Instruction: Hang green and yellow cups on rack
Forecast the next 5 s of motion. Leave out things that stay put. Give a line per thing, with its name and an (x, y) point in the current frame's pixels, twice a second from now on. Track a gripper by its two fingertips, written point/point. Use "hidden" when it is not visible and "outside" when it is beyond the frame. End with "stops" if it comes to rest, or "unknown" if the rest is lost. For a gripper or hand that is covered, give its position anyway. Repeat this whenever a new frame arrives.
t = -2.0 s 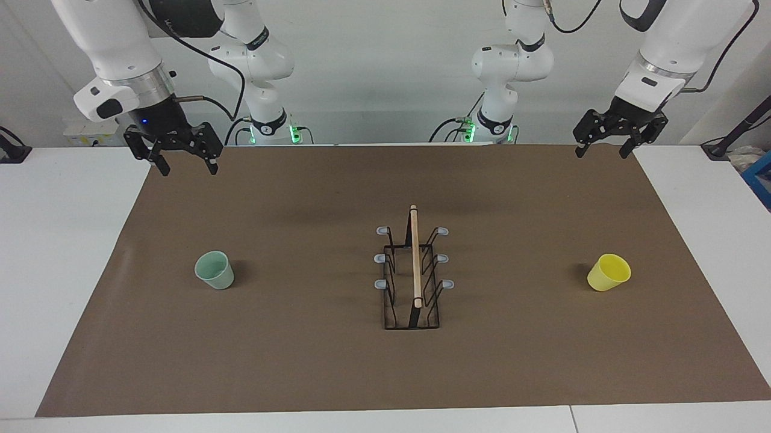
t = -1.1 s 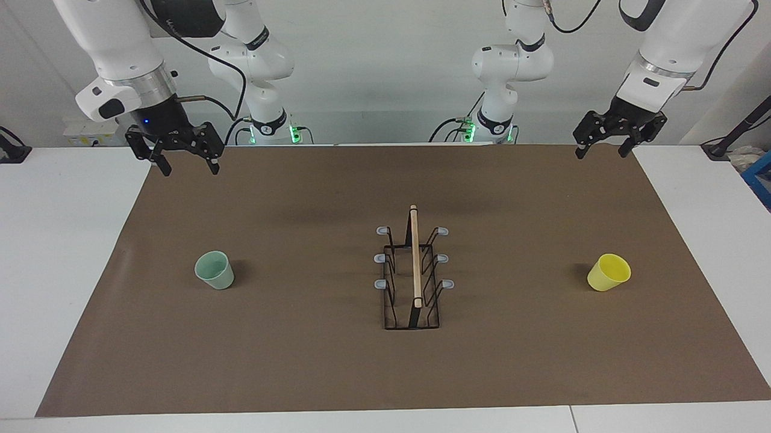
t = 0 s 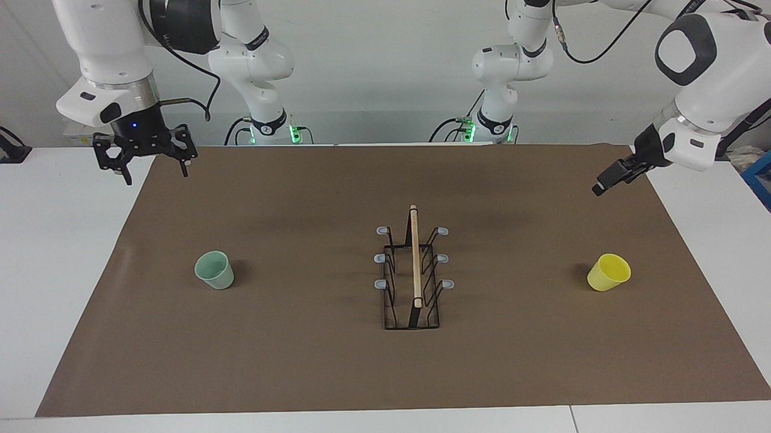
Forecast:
yellow cup: (608, 272) (608, 272) (608, 272) (608, 272) (608, 272) (606, 272) (603, 272) (596, 269) (583, 262) (570, 245) (532, 239)
robot's left gripper: (600, 194)/(627, 182) (619, 232)/(623, 204) (642, 275)/(625, 242) (650, 284)/(629, 252) (622, 288)/(602, 259) (618, 287)/(595, 258) (610, 292)/(587, 264) (600, 293)/(583, 271) (579, 290)/(572, 268) (572, 265)/(573, 245) (526, 254)/(539, 236)
robot's right gripper: (131, 181)/(182, 174) (130, 192)/(173, 173) (154, 202)/(184, 179) (180, 235)/(197, 207) (204, 262)/(209, 232) (228, 274)/(227, 244) (233, 278)/(230, 249) (230, 280)/(224, 252) (218, 286)/(210, 260) (206, 291)/(198, 267) (203, 290)/(197, 271)

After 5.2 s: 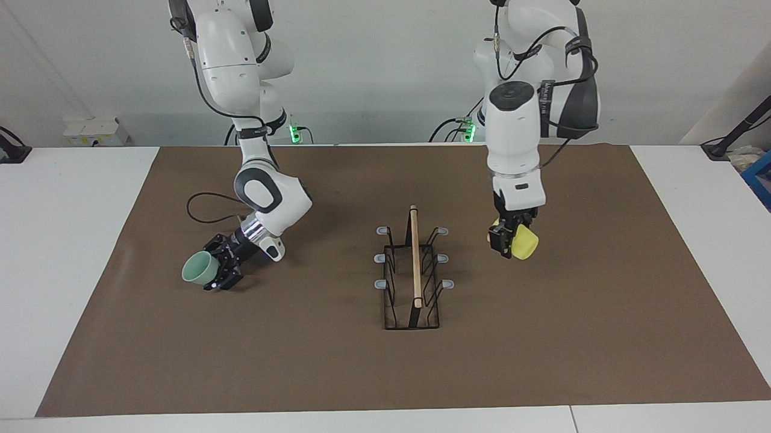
green cup: (204, 268) (201, 264) (211, 253) (243, 234) (262, 219) (253, 201) (264, 186) (308, 189) (355, 199) (372, 209) (382, 219)
yellow cup: (516, 239) (481, 229) (459, 224) (444, 231) (438, 240) stops
robot's left gripper: (507, 257)/(523, 240) (470, 245)/(489, 231) (457, 244)/(475, 232) (441, 240)/(459, 230) (440, 238)/(465, 224) (466, 238)/(496, 222) (536, 228)/(571, 215) (604, 200)/(643, 195) (638, 179)/(678, 174) (627, 170)/(669, 168) (598, 169)/(640, 169)
robot's right gripper: (205, 290)/(198, 272) (207, 286)/(205, 268) (204, 273)/(212, 255) (247, 255)/(259, 237) (270, 239)/(282, 220) (261, 218)/(273, 199) (271, 199)/(284, 178) (313, 204)/(327, 182) (365, 211)/(379, 190) (382, 219)/(396, 199) (387, 233)/(401, 213)

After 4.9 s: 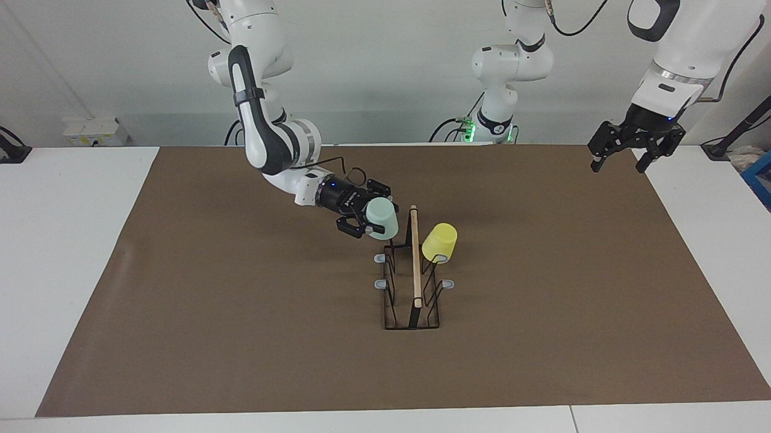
green cup: (381, 219) (389, 224) (389, 232) (387, 235) (385, 237) (385, 236) (387, 239) stops
robot's left gripper: (598, 170)/(641, 170) (587, 163)/(629, 164) (590, 152)/(632, 153) (586, 150)/(628, 150) (584, 153)/(626, 152) (585, 159)/(627, 158) stops
robot's right gripper: (387, 232)/(400, 212) (394, 236)/(407, 217) (394, 246)/(406, 227) (393, 245)/(406, 225) (387, 248)/(405, 220) (384, 250)/(401, 222) (353, 254)/(371, 227) (322, 252)/(337, 227) (260, 252)/(274, 227) (246, 249)/(258, 219) (241, 234)/(259, 201)

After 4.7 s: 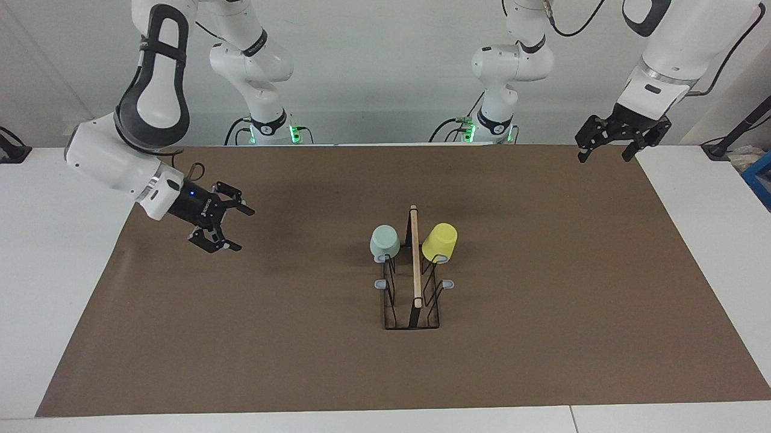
robot's right gripper: (240, 247)/(253, 215) (240, 219)/(262, 187) (218, 216)/(249, 191) (196, 216)/(233, 197) (182, 208)/(223, 199) (200, 201)/(241, 195) (191, 201)/(231, 196) stops

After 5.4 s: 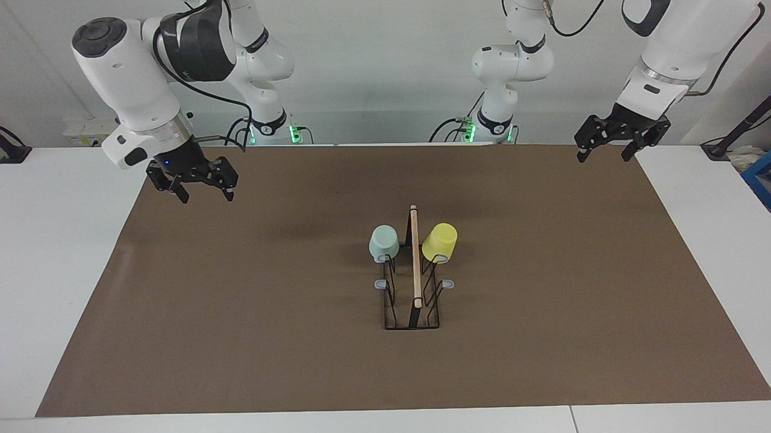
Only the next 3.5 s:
robot's right gripper: (188, 200)/(229, 198) (185, 195)/(227, 193) (180, 179)/(223, 177) (175, 167)/(219, 165) (179, 159)/(222, 157) (178, 164)/(221, 162) (171, 173)/(216, 172) (166, 172)/(212, 172)

